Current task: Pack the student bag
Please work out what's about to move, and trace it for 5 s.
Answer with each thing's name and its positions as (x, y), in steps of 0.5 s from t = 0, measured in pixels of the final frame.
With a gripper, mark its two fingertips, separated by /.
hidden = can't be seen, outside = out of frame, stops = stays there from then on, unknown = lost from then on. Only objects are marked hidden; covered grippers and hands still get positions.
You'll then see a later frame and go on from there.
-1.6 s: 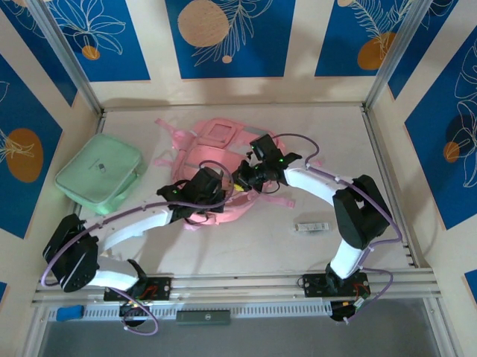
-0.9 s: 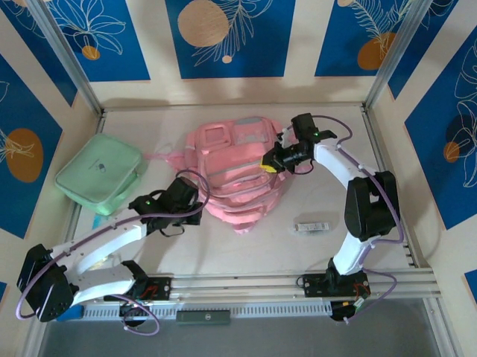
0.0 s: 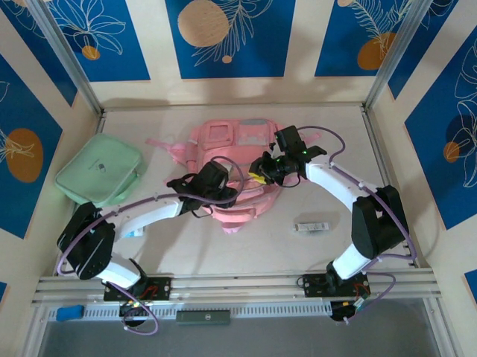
robot's left gripper: (220, 192)/(232, 195) (225, 185)/(238, 189) (234, 181)/(242, 183) (232, 181)/(241, 186) (233, 181)/(245, 189) (238, 179)/(249, 185) (246, 179)/(247, 180) (227, 187)/(228, 188) (209, 197)/(210, 197) (201, 192)/(201, 192) (205, 203)/(215, 205)
robot's right gripper: (250, 174)/(255, 177) (253, 174)/(253, 174) (254, 170)/(254, 170) (254, 170)/(254, 170) (254, 170)/(254, 170) (254, 169)/(254, 169) (254, 169)/(254, 169) (255, 171)/(255, 171) (256, 165)/(256, 165) (259, 162)/(259, 162) (271, 168)/(284, 175)

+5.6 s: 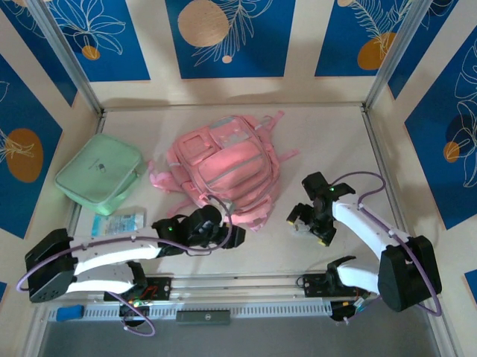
pink backpack: (227, 170) (227, 170) (227, 170) (227, 170) (227, 170) (227, 170) (227, 170) (228, 170) (231, 173) (234, 175) (235, 175)
small clear plastic case: (312, 227) (308, 224) (302, 221) (303, 222) (302, 218) (296, 207) (290, 203) (284, 197) (274, 187) (263, 178) (258, 176)
robot's left gripper: (231, 228)/(244, 233) (234, 227)/(249, 233) (233, 226)/(249, 232) (232, 225)/(249, 231) (215, 198)/(235, 206) (219, 180)/(237, 196) (222, 167)/(237, 183) (227, 169)/(231, 173) (229, 167)/(230, 168) (243, 165)/(244, 165) (245, 165)/(246, 165)
robot's right gripper: (295, 224)/(320, 239) (294, 217)/(315, 233) (293, 224)/(307, 228) (295, 228)/(308, 234) (296, 221)/(307, 226) (291, 206)/(302, 211) (285, 210)/(297, 213) (281, 208)/(292, 211) (273, 203)/(284, 206) (257, 182)/(267, 185) (251, 175)/(262, 181)

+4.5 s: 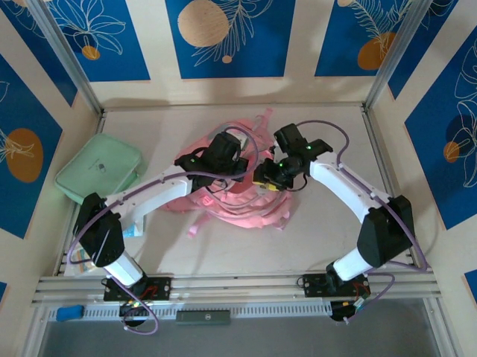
pink backpack: (234, 175) (235, 175) (235, 175) (236, 176) (236, 176) (239, 179) (243, 184) (245, 187) (246, 179) stops
small clear plastic case: (263, 178) (258, 176) (254, 175) (258, 177) (252, 182) hidden hidden hidden hidden hidden hidden
robot's left gripper: (243, 165)/(243, 165) (245, 165)/(246, 165) (246, 167)/(246, 167) (246, 167)/(246, 167) (246, 167)/(247, 167) (248, 176)/(258, 176) (211, 186)/(223, 183) (199, 192)/(210, 188) (209, 196)/(219, 192) (223, 189)/(233, 186) (217, 185)/(226, 181)
robot's right gripper: (257, 182)/(267, 186) (251, 175)/(262, 181) (247, 179)/(248, 180) (254, 182)/(254, 182) (247, 187)/(247, 187) (267, 196)/(269, 197) (247, 211)/(258, 211) (230, 212)/(242, 212) (242, 203)/(253, 204) (262, 197)/(274, 200) (239, 208)/(251, 211)

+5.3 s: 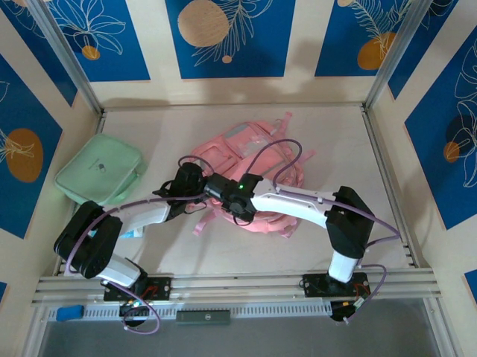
robot's left gripper: (215, 186)/(222, 182) (219, 186)/(220, 186) (217, 188)/(218, 187) (209, 196)/(214, 193) (214, 178)/(222, 174) (218, 175)/(226, 171) (226, 174)/(226, 174) (237, 181)/(237, 181) stops
robot's right gripper: (235, 205)/(246, 210) (230, 201)/(242, 208) (246, 210)/(257, 216) (243, 200)/(256, 206) (254, 188)/(266, 194) (252, 188)/(264, 194) (258, 182)/(270, 189) (262, 201)/(279, 208) (241, 200)/(256, 207) (249, 199)/(263, 207) (253, 202)/(264, 206)

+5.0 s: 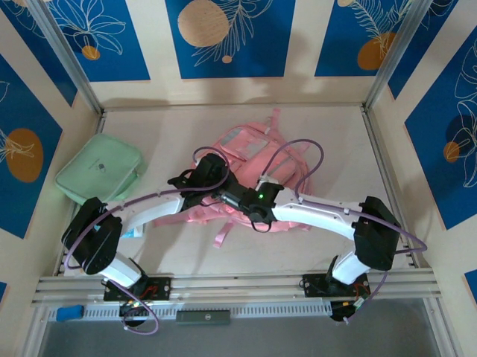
pink backpack: (253, 178) (253, 178) (251, 177) (248, 178) (248, 177) (248, 176) (249, 176) (249, 176) (249, 176) (243, 179) (237, 180)
robot's left gripper: (234, 180)/(234, 179) (233, 179)/(233, 179) (229, 178)/(229, 178) (222, 172)/(223, 172) (223, 187)/(231, 180) (235, 193)/(239, 189) (234, 192)/(238, 186) (237, 195)/(242, 187) (241, 194)/(242, 191) (223, 189)/(224, 188) (200, 176)/(202, 175)
robot's right gripper: (253, 202)/(264, 206) (248, 203)/(255, 204) (252, 206)/(253, 206) (256, 202)/(257, 202) (254, 205)/(254, 205) (255, 204)/(255, 204) (256, 203)/(256, 203) (256, 203)/(256, 203) (256, 204)/(256, 204) (275, 194)/(275, 194) (257, 200)/(257, 200)

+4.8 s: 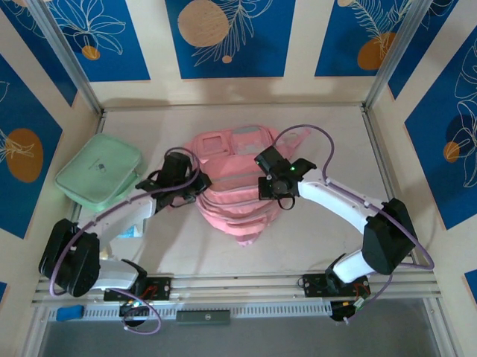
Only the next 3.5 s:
robot's left gripper: (208, 183)/(209, 182) (189, 181)/(197, 174) (202, 192)/(206, 186) (196, 180)/(196, 180) (187, 181)/(198, 174) (132, 183)/(160, 179) (144, 173)/(170, 177) (143, 169)/(168, 171)
robot's right gripper: (271, 192)/(271, 192) (249, 203)/(249, 203) (249, 204)/(249, 204) (258, 197)/(258, 197) (259, 188)/(271, 185) (321, 179)/(346, 189) (306, 170)/(331, 172) (301, 168)/(324, 168)

